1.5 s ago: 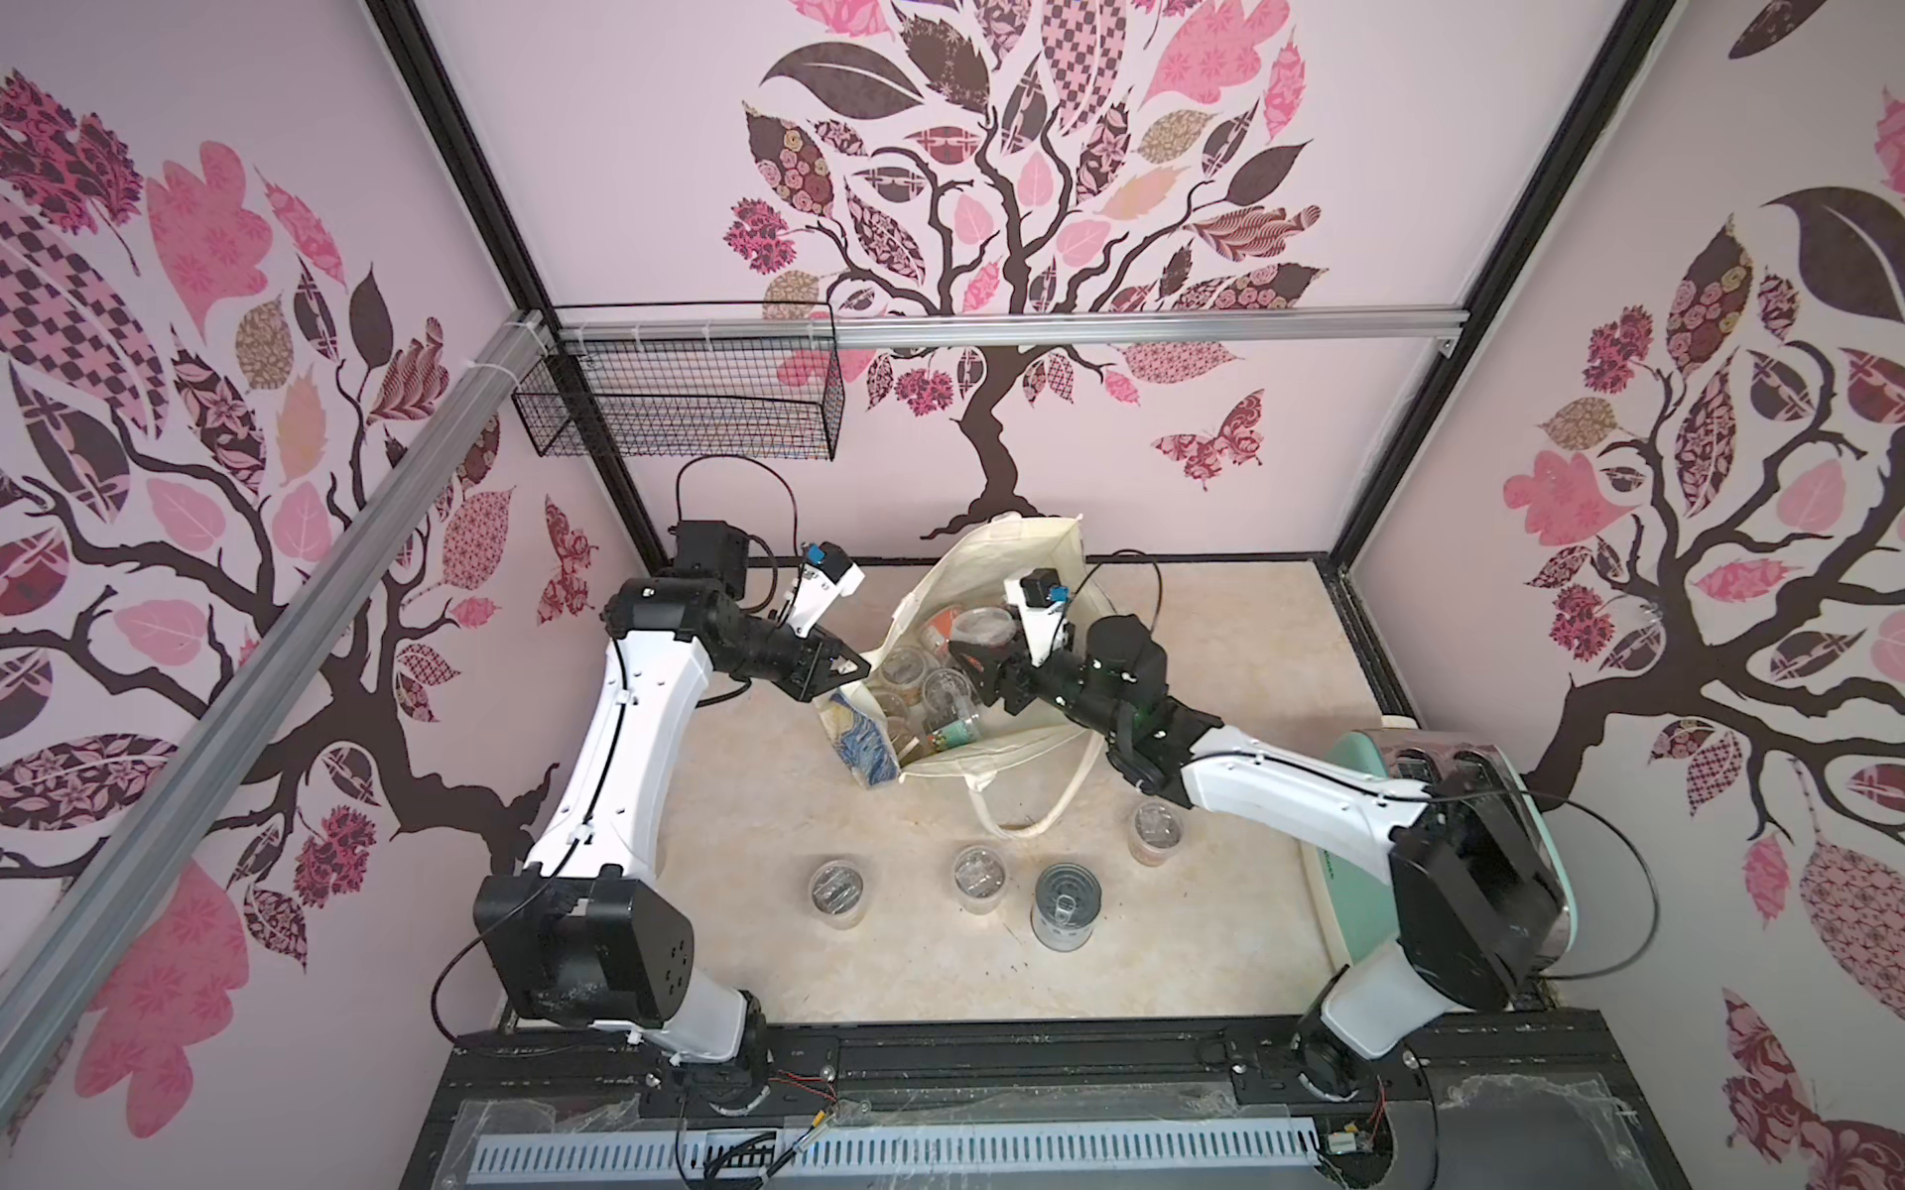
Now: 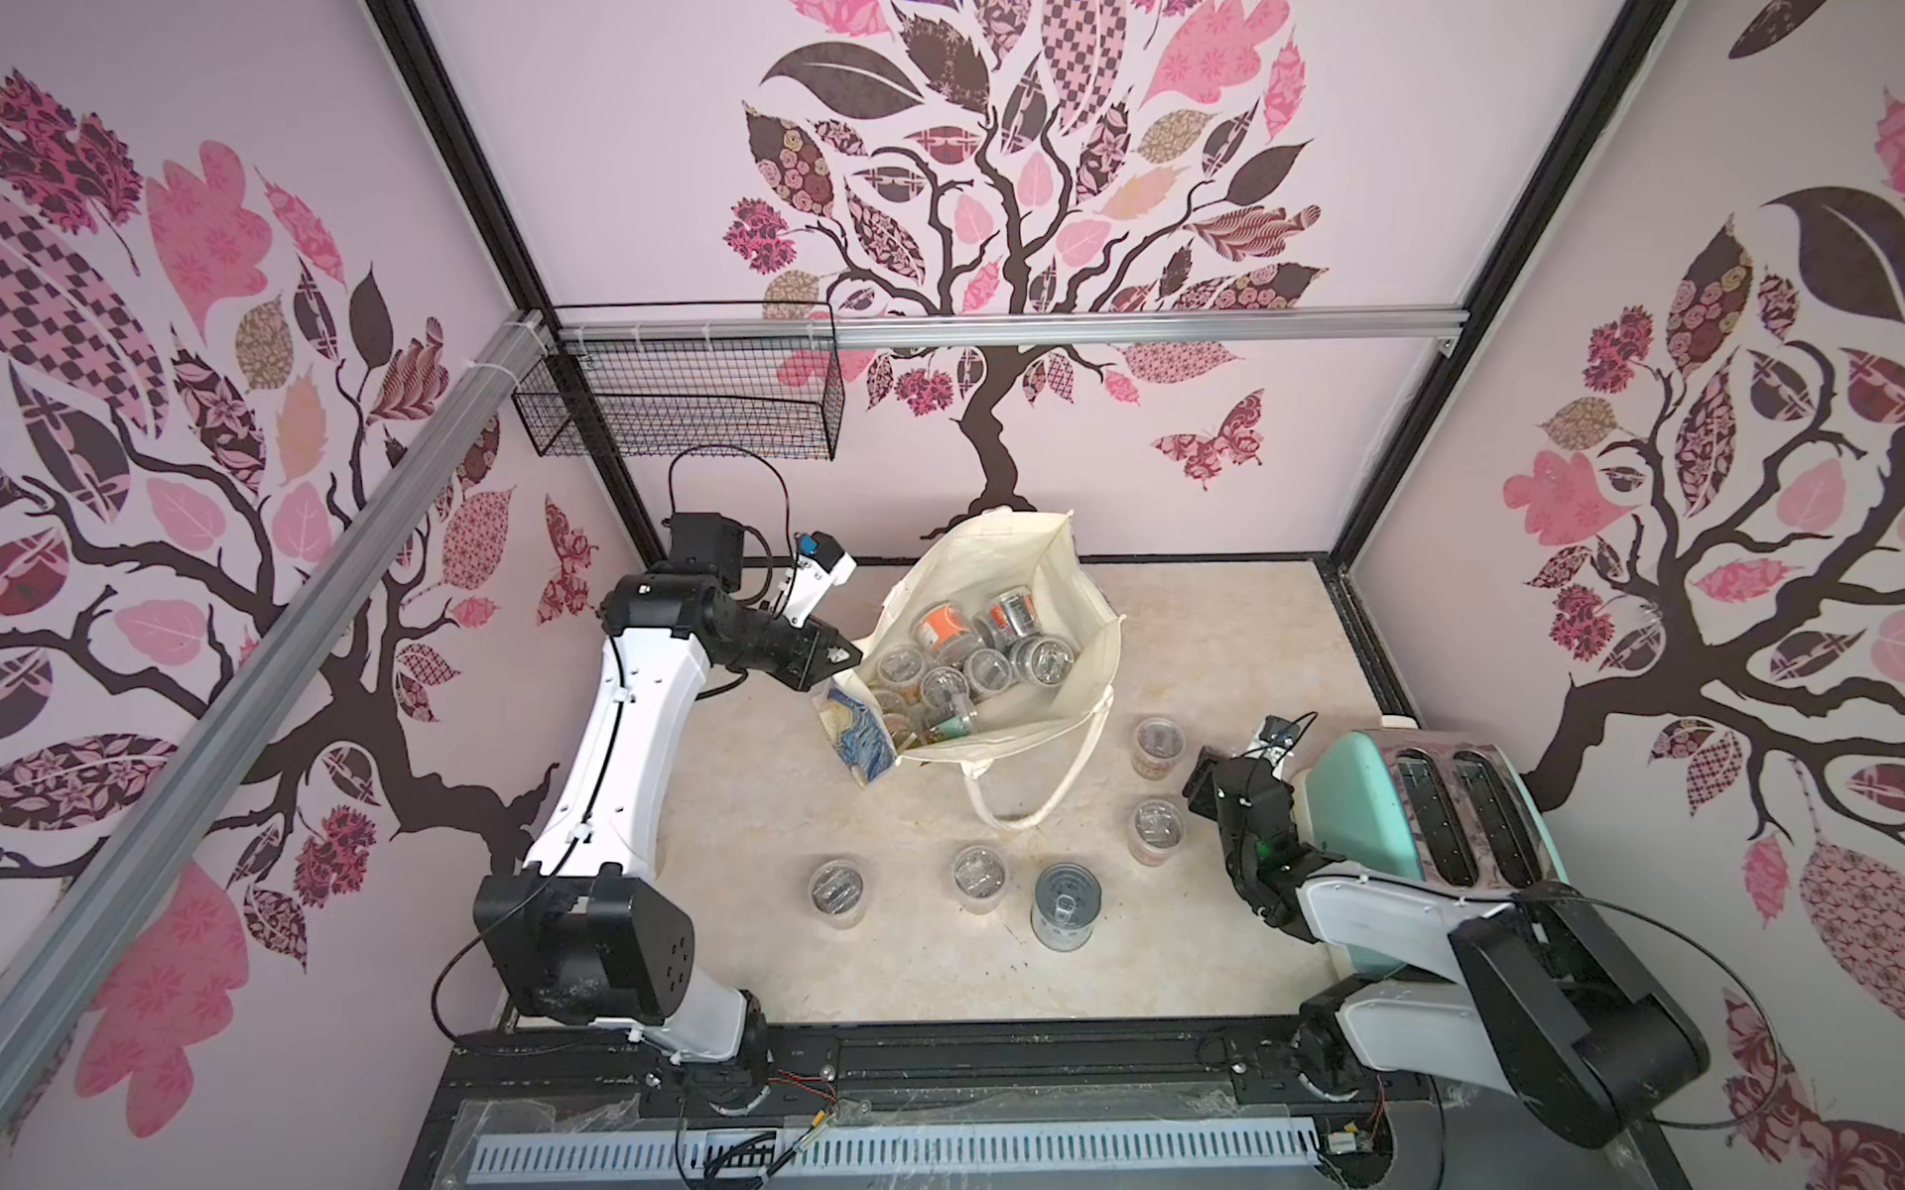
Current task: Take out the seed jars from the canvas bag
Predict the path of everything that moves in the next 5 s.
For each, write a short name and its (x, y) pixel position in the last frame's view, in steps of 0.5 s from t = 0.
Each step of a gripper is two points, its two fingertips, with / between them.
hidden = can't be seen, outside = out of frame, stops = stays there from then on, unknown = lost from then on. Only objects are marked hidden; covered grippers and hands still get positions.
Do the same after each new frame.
cream canvas bag: (976, 657) (976, 657) (978, 660) (982, 666) (976, 675) (979, 678) (979, 673) (977, 667) (975, 667) (965, 664) (935, 643)
robot's left gripper: (852, 657)/(855, 659) (852, 657)/(855, 659) (852, 659)/(856, 661) (856, 671)/(860, 673) (861, 691)/(864, 694) (862, 693)/(864, 696) (861, 687)/(863, 690) (860, 684)/(862, 686) (857, 681)/(860, 684) (850, 665)/(853, 667) (809, 592)/(834, 597)
robot's right gripper: (1204, 748)/(1252, 766) (1198, 738)/(1251, 759) (1199, 740)/(1260, 765) (1163, 657)/(1226, 660) (996, 692)/(1037, 651) (943, 696)/(988, 662) (919, 661)/(969, 633) (914, 658)/(963, 634) (920, 659)/(959, 639) (933, 665)/(971, 643) (947, 617)/(986, 593)

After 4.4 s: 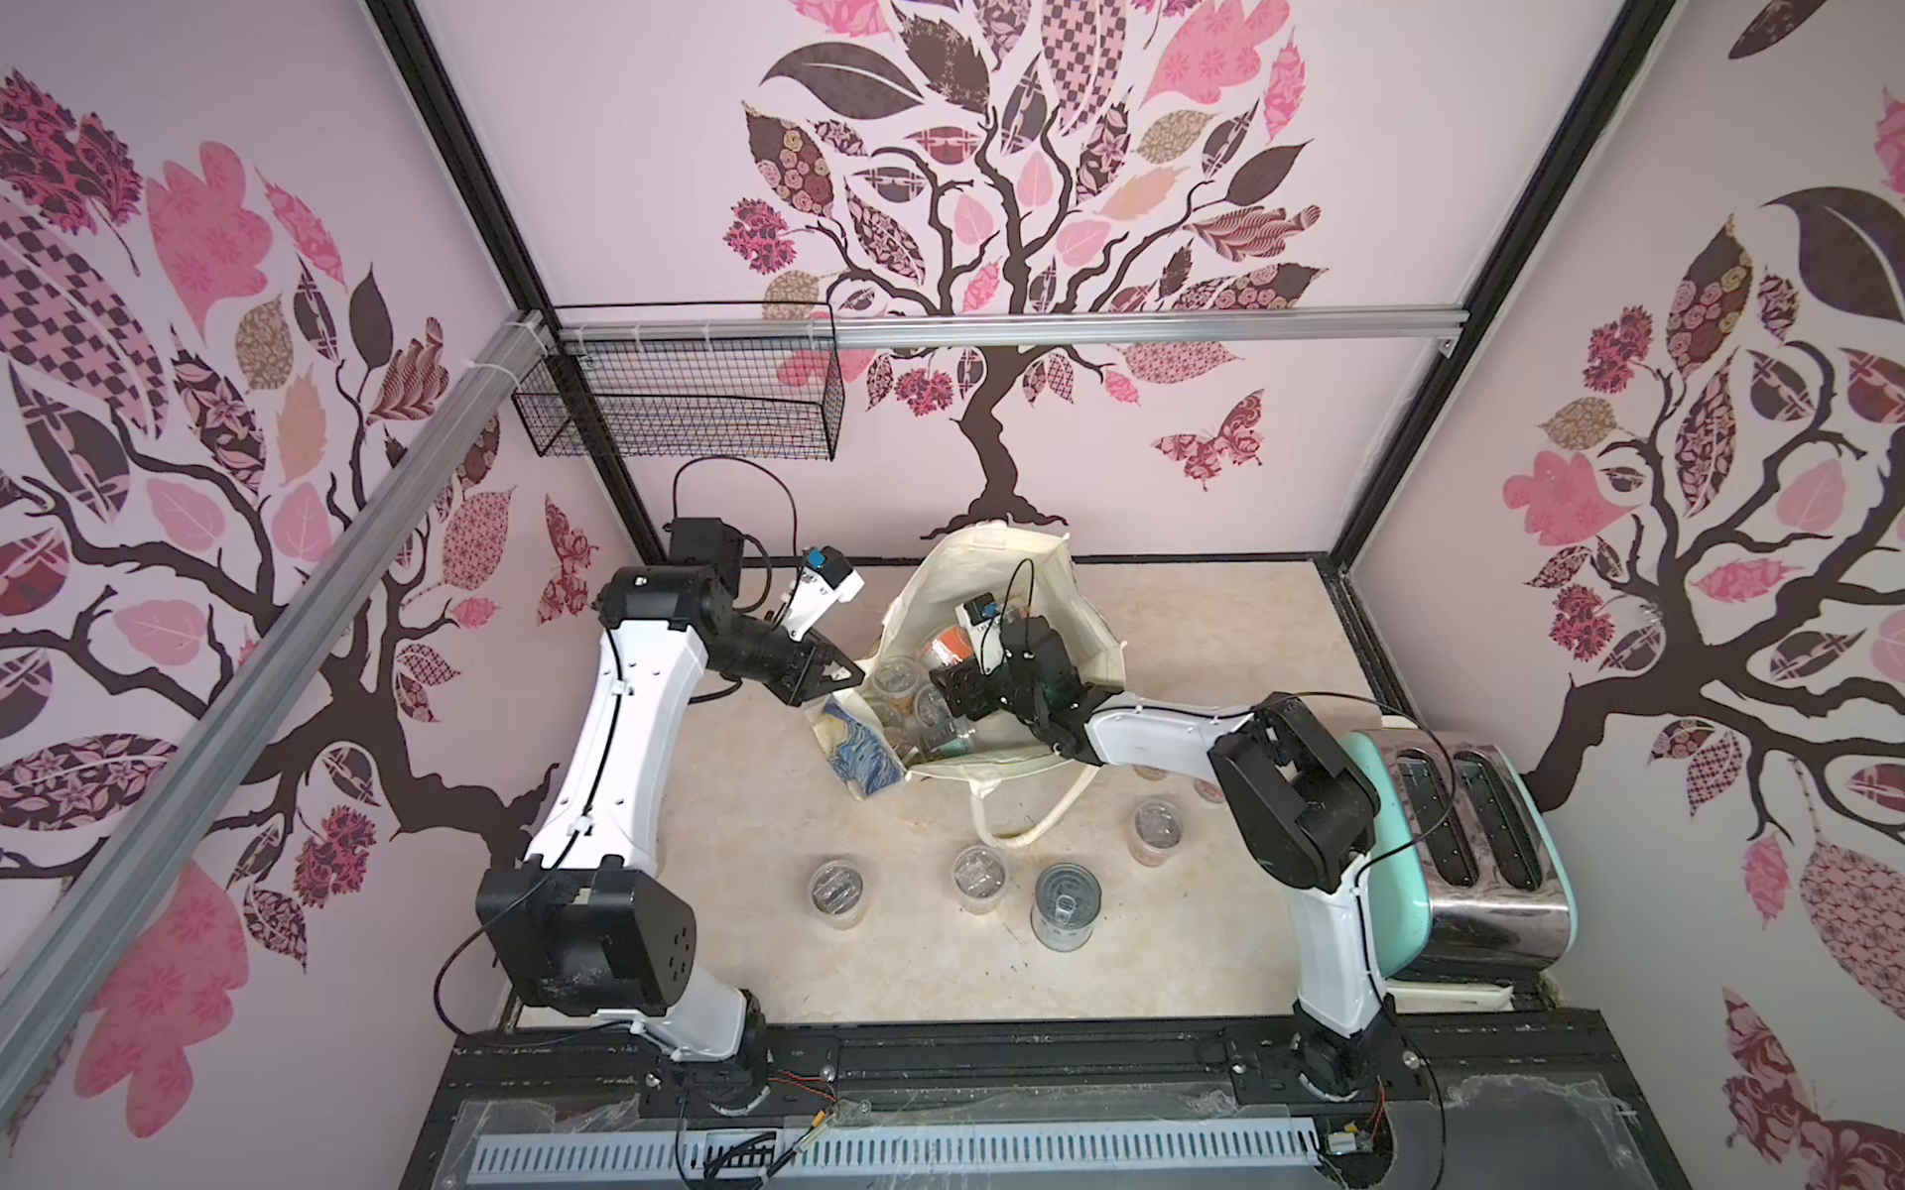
cream canvas bag: (973, 669) (935, 643) stops
seed jar with orange label: (949, 649) (964, 604) (973, 601) (949, 631) (937, 642) (935, 629) (935, 633) (935, 634) (935, 634) (892, 617) (796, 666)
robot's left gripper: (854, 676)/(856, 678) (818, 608)/(831, 612) (815, 545)/(857, 543) (865, 588)/(894, 565) (888, 615)/(920, 595) (902, 630)/(930, 619) (904, 634)/(933, 625) (909, 639)/(939, 636) (913, 637)/(940, 634) (868, 624)/(904, 633) (770, 683)/(826, 705)
robot's right gripper: (931, 668)/(969, 647) (943, 623)/(982, 599) (950, 629)/(986, 599) (929, 664)/(962, 623) (918, 681)/(950, 634) (915, 665)/(949, 614) (907, 668)/(942, 614) (904, 664)/(940, 611) (899, 670)/(942, 606) (913, 687)/(961, 616) (952, 654)/(1015, 591)

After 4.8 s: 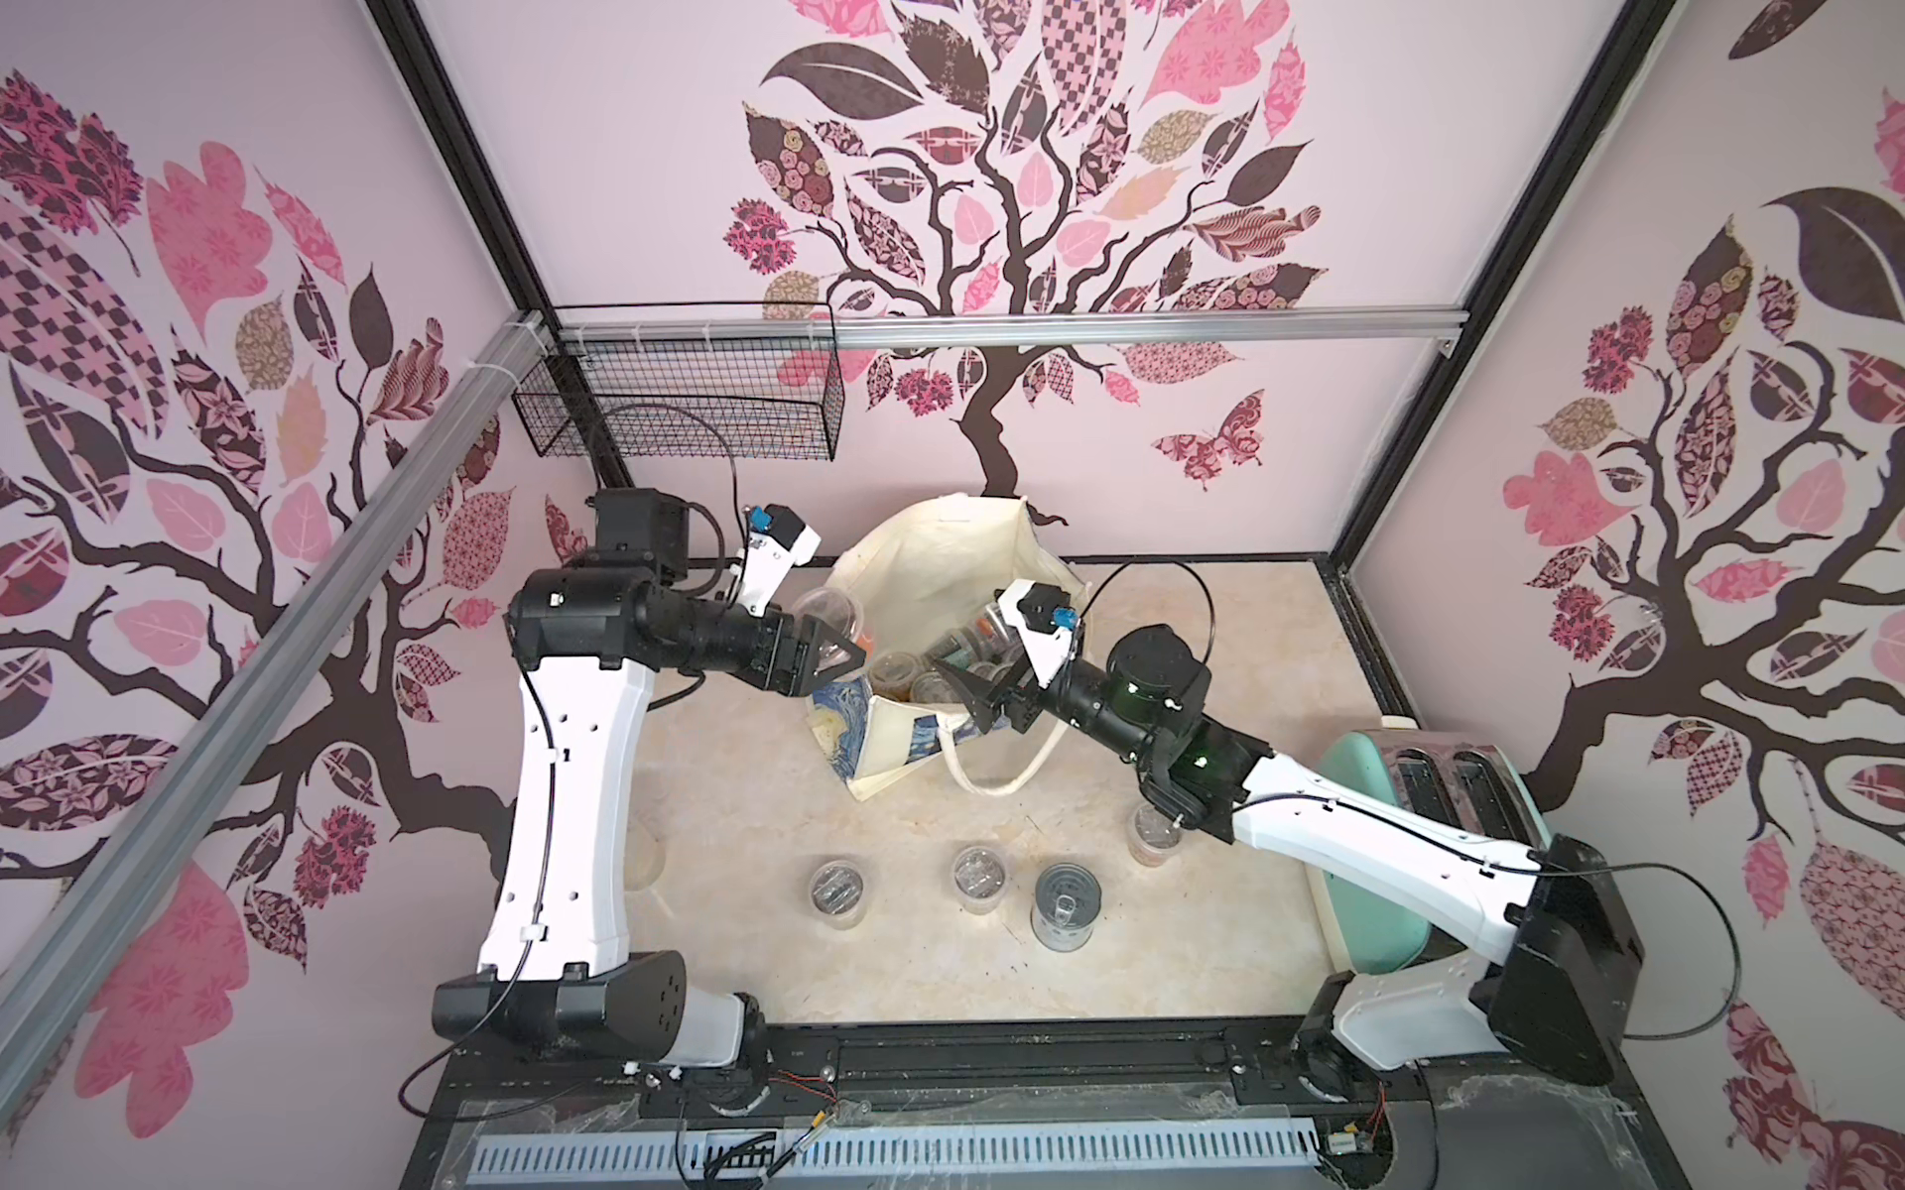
cream canvas bag: (938, 643) (938, 643) (938, 643) (938, 643) (940, 643) (941, 643) (941, 643) (943, 645) (951, 646) (961, 649) (967, 672)
seed jar with orange label: (824, 628) (754, 722) (767, 802) (776, 828) stops
robot's left gripper: (806, 638)/(855, 657) (704, 729)/(766, 741) (736, 816)/(790, 830) (750, 832)/(799, 853) (745, 822)/(801, 848) (729, 778)/(794, 806) (748, 637)/(819, 652) (793, 615)/(830, 619) (827, 575)/(831, 577) (859, 590)/(862, 593) (868, 635)/(871, 638)
robot's right gripper: (942, 665)/(1000, 596) (961, 643)/(1028, 586) (975, 637)/(1045, 582) (977, 645)/(1047, 591) (1019, 589)/(1092, 555) (1030, 579)/(1103, 550) (1028, 571)/(1090, 551) (1062, 576)/(1076, 572) (1087, 635)/(1115, 629) (1065, 597)/(1104, 580) (975, 713)/(1009, 693)

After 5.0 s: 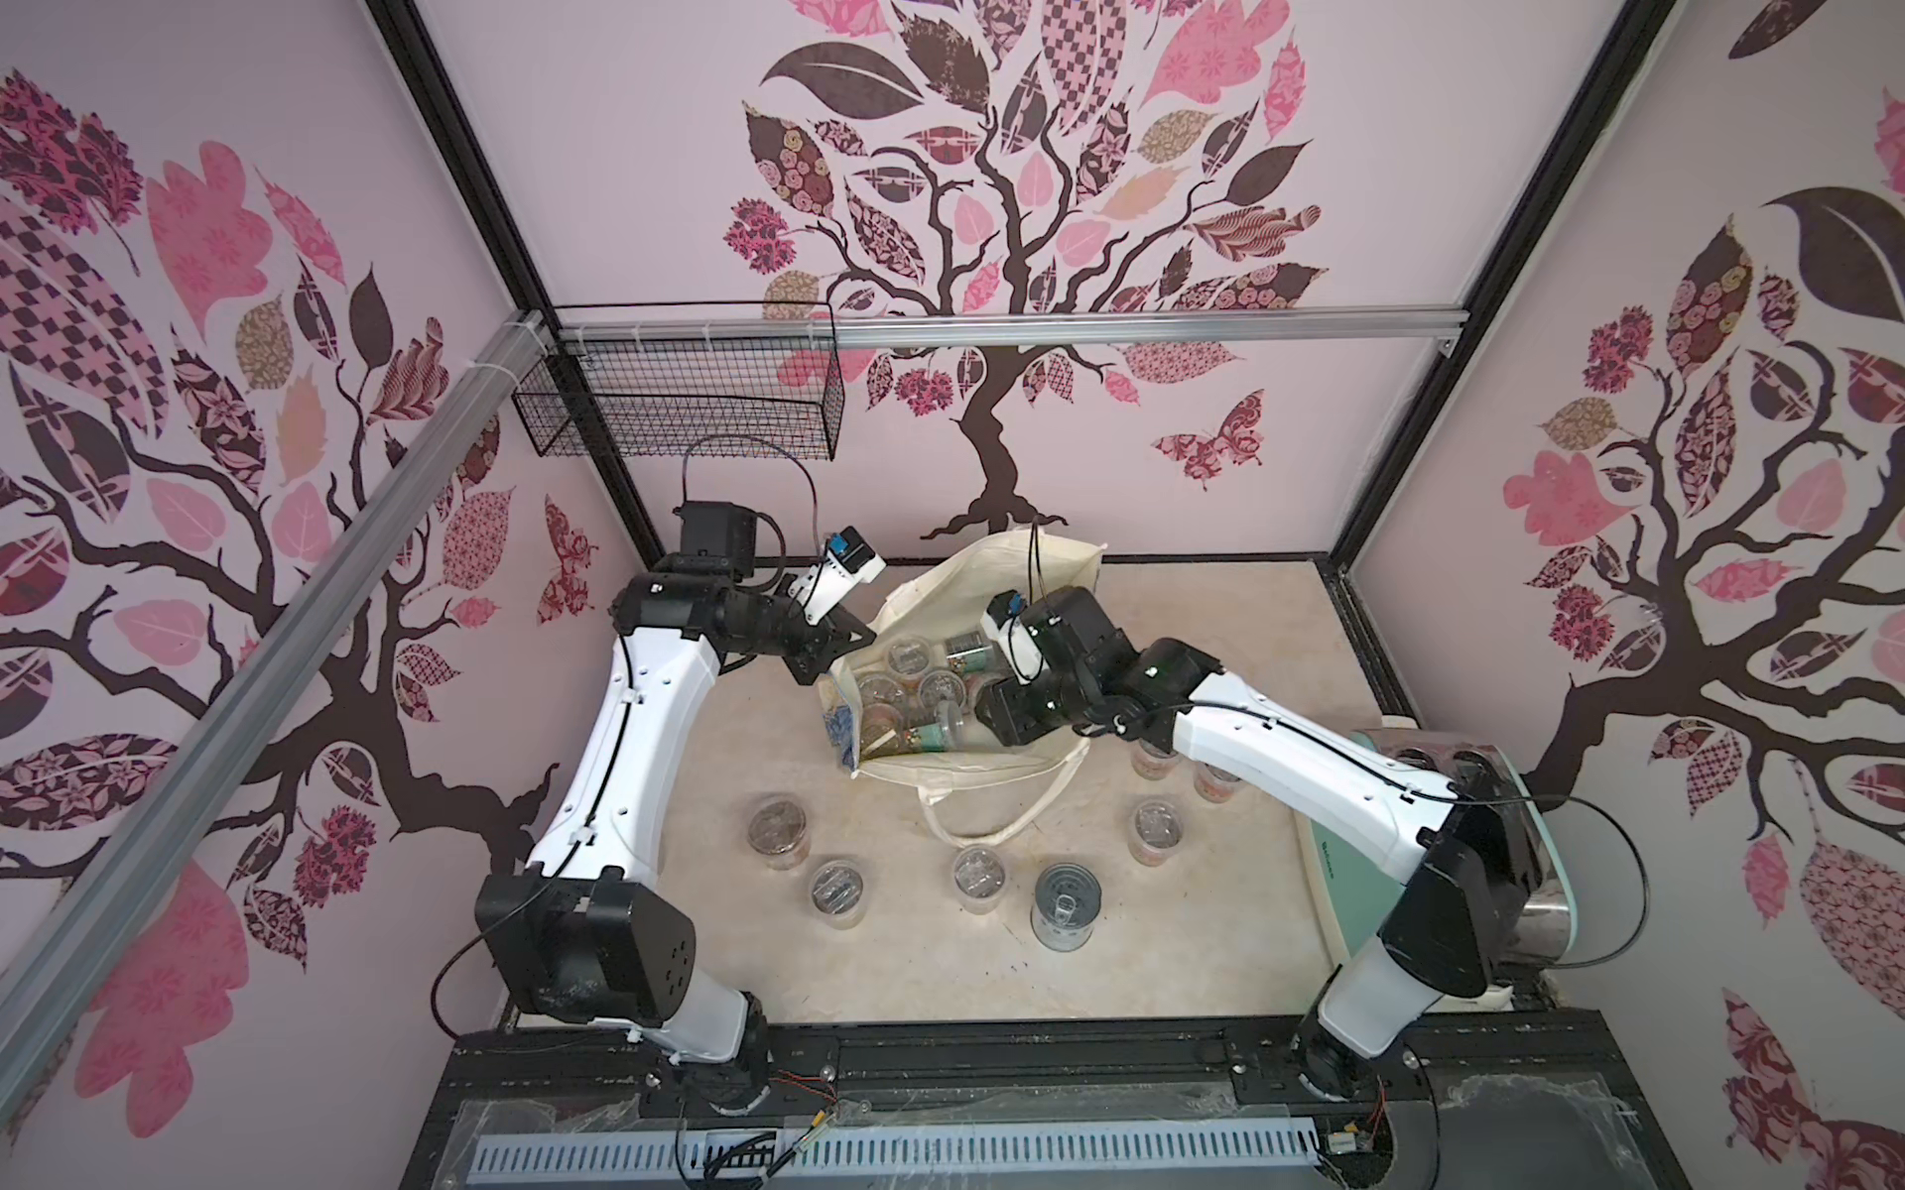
clear seed jar with silver lid: (988, 702) (991, 708) (991, 710) (991, 712) (992, 714) (999, 711) (1043, 707) (1113, 758) (1164, 872) (1174, 894) (1176, 898)
robot's right gripper: (975, 713)/(1009, 693) (972, 700)/(1025, 683) (969, 714)/(1033, 692) (979, 720)/(1042, 702) (987, 731)/(1044, 717) (996, 725)/(1045, 714) (1015, 705)/(1065, 691) (1092, 763)/(1143, 744) (1140, 865)/(1191, 852) (1133, 901)/(1191, 895) (1126, 812)/(1196, 801)

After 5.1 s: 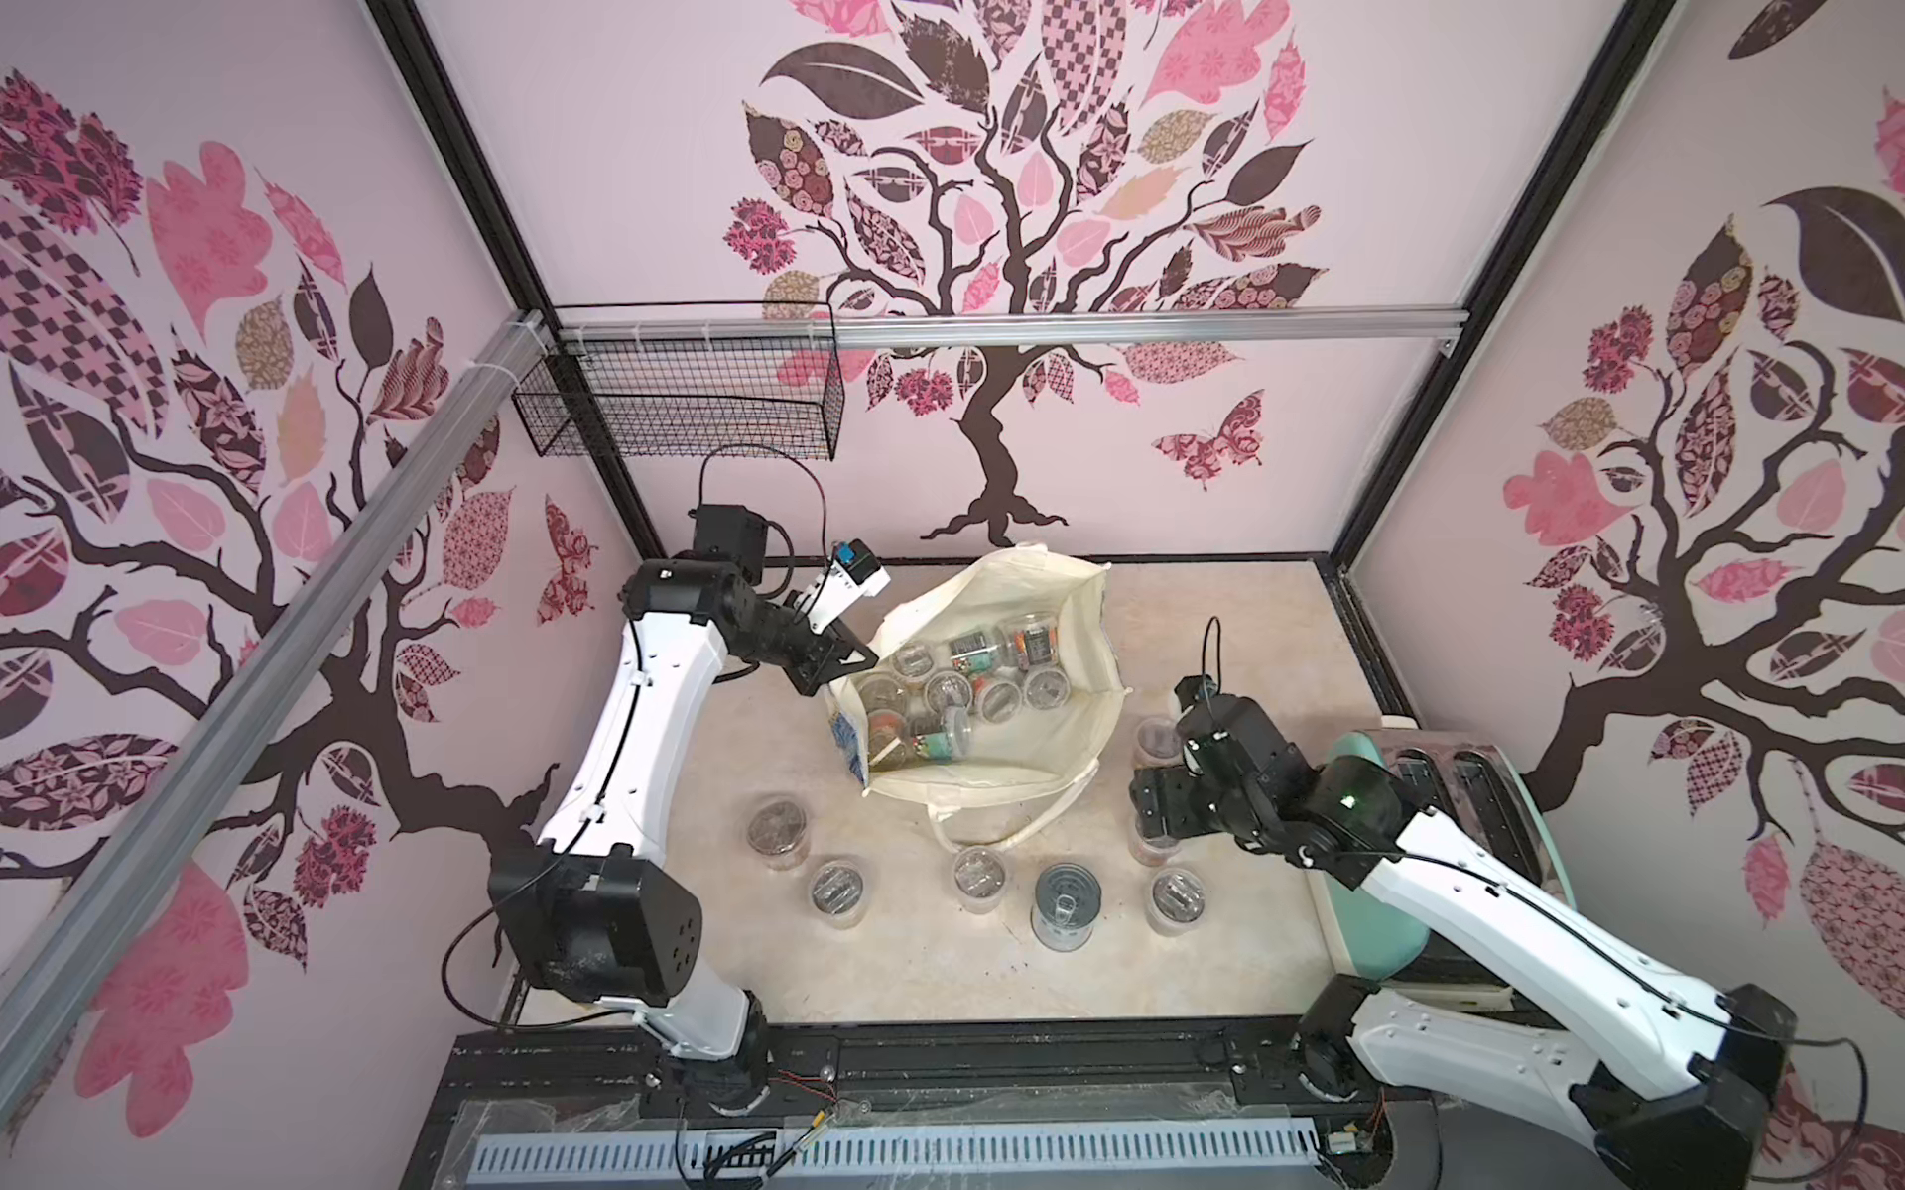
seed jar with teal label: (935, 744) (935, 747) (935, 747) (935, 745) (935, 740) (935, 735) (935, 732) (938, 725) (978, 704) (1122, 669) (1197, 759)
robot's right gripper: (1131, 792)/(1200, 777) (994, 734)/(1049, 714) (925, 733)/(980, 718) (914, 747)/(968, 732) (907, 741)/(953, 730) (904, 737)/(940, 730) (902, 732)/(932, 725) (910, 736)/(938, 730) (947, 697)/(982, 682) (1108, 663)/(1158, 649) (1200, 740)/(1259, 740)

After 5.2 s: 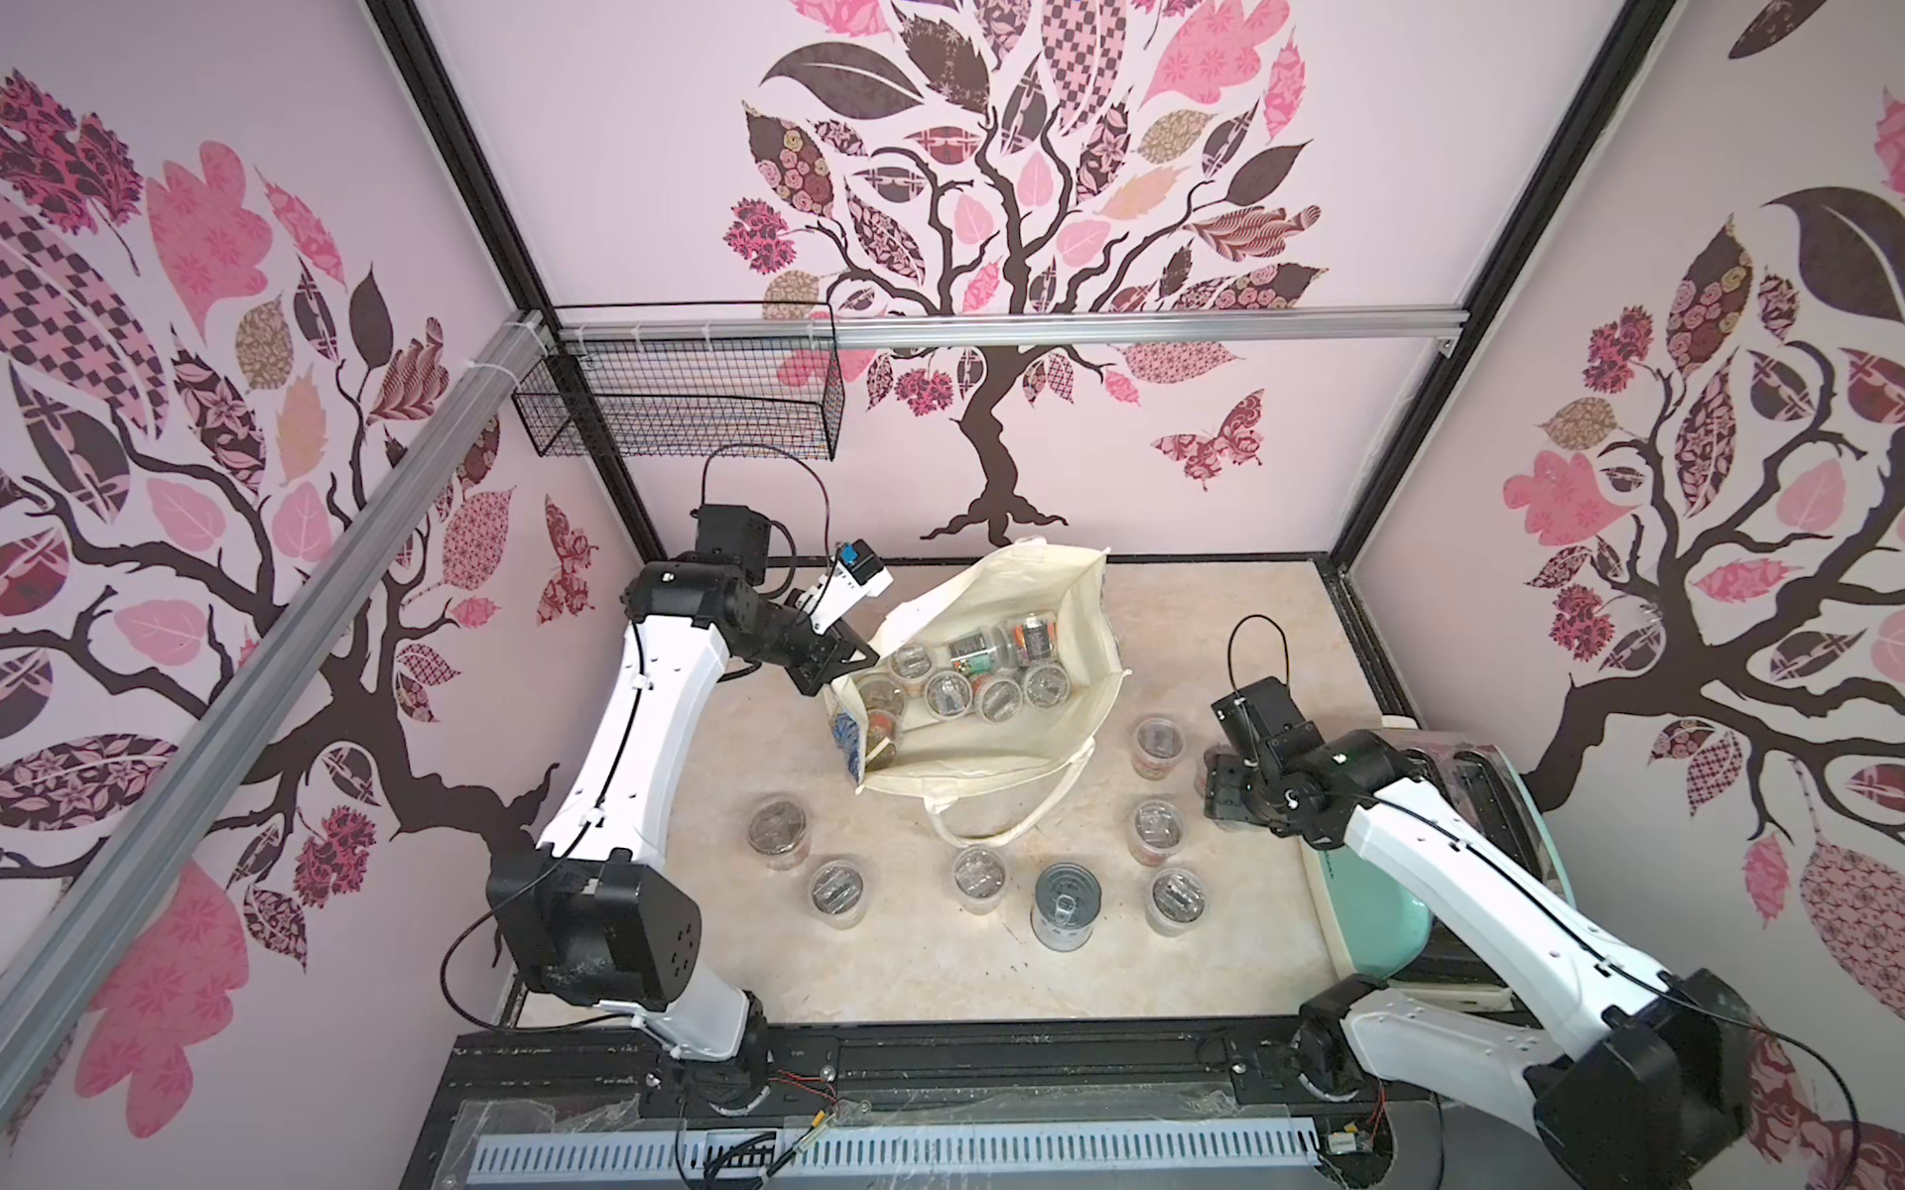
cream canvas bag: (979, 687) (980, 689) (982, 695) (982, 699) (978, 691) (973, 681) (969, 666) (966, 657) (962, 654) (949, 640) (941, 628)
seed jar with red label: (1030, 640) (1030, 640) (1030, 642) (1030, 643) hidden hidden hidden (1001, 627) (1001, 620) (991, 595) (996, 659)
robot's left gripper: (870, 657)/(872, 660) (872, 660)/(875, 663) (872, 665)/(875, 669) (879, 678)/(881, 681) (879, 667)/(882, 671) (879, 659)/(882, 663) (877, 655)/(880, 659) (874, 655)/(877, 658) (867, 651)/(871, 654) (855, 618)/(859, 620) (825, 586)/(853, 597)
robot's right gripper: (1215, 788)/(1273, 796) (1201, 810)/(1260, 823) (1187, 778)/(1263, 791) (1101, 688)/(1161, 669) (986, 672)/(1045, 652) (987, 633)/(1049, 626) (987, 624)/(1044, 615) (986, 625)/(1028, 618) (984, 624)/(1022, 616) (980, 604)/(1018, 591) (1003, 608)/(1042, 591)

